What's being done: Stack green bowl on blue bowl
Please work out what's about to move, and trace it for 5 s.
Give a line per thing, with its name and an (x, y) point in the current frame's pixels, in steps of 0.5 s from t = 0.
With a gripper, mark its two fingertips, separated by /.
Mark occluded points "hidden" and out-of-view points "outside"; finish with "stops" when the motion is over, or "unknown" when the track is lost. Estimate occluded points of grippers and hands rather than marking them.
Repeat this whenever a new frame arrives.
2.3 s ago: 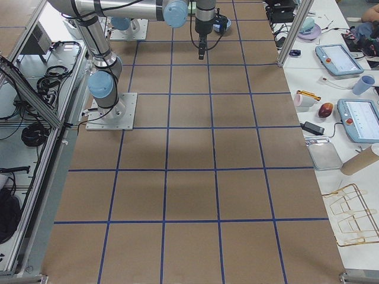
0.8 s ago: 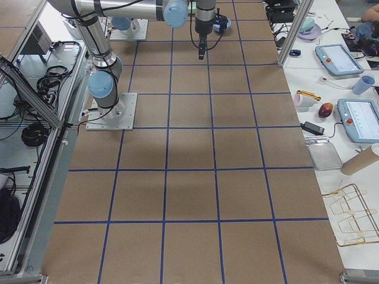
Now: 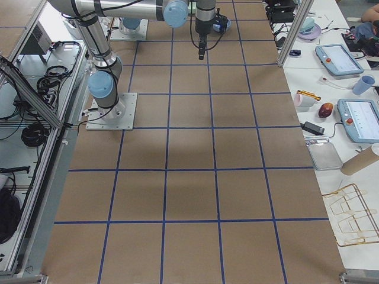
robot's left gripper: outside outside outside outside (186, 1)/(186, 5) (186, 4)/(186, 8) (186, 5)/(185, 9) (186, 8)/(185, 10) (186, 8)/(186, 9) (186, 8)/(186, 9) (186, 6)/(186, 6)

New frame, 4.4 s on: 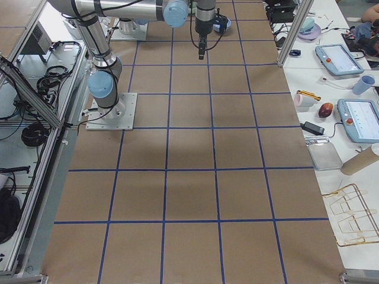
robot's left gripper: (186, 8)/(186, 9) (186, 6)/(186, 7) (187, 2)/(187, 3) outside outside (210, 0)/(210, 1) (214, 9)/(215, 9) (216, 13)/(216, 13) stops

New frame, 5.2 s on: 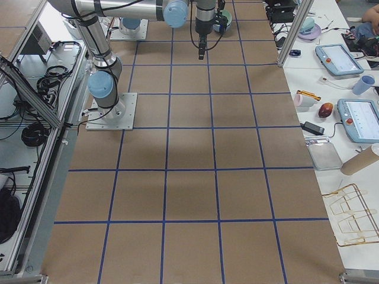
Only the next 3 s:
robot's left gripper: (215, 15)/(216, 16) (215, 11)/(217, 14) (212, 2)/(215, 6) outside outside outside outside

